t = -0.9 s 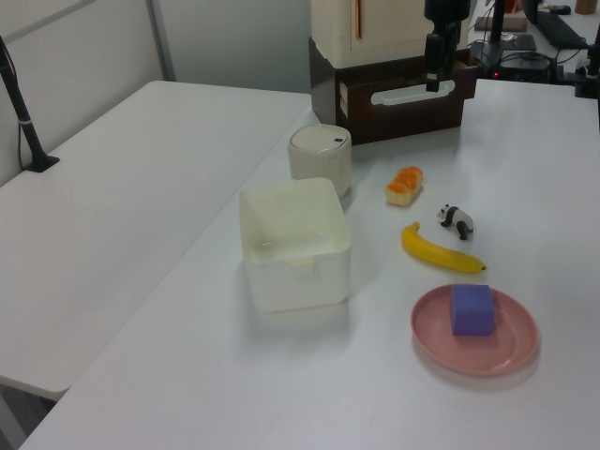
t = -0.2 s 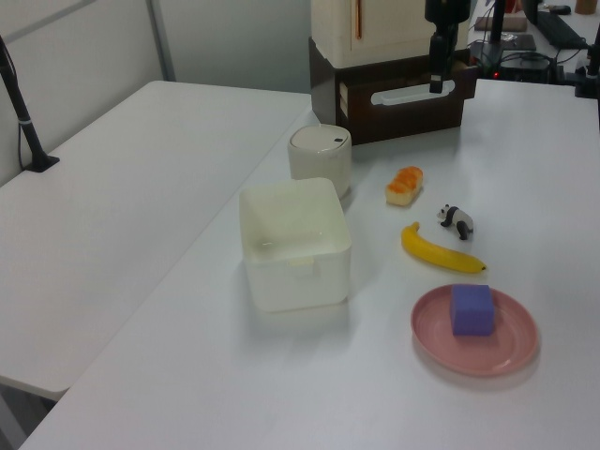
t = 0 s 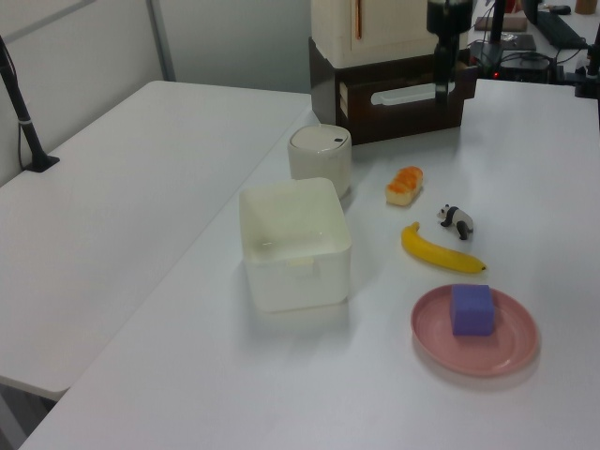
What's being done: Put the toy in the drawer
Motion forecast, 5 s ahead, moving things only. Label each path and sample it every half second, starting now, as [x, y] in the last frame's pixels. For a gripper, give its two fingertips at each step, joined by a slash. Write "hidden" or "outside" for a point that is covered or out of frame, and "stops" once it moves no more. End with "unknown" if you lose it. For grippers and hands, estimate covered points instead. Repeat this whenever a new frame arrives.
black and white panda toy: [456, 221] [456, 221] [456, 221] [455, 222] [448, 186] [430, 111] [408, 70] [405, 80] hidden hidden hidden
gripper: [448, 82]/[441, 100] [475, 128]/[467, 148] [476, 172]/[459, 193] [461, 208]/[447, 224] [454, 190]/[447, 200] [427, 97]/[426, 106] [404, 58]/[406, 69] [405, 46]/[408, 61] [401, 45]/[402, 70] [403, 71]/[397, 94] [423, 75]/[410, 97]

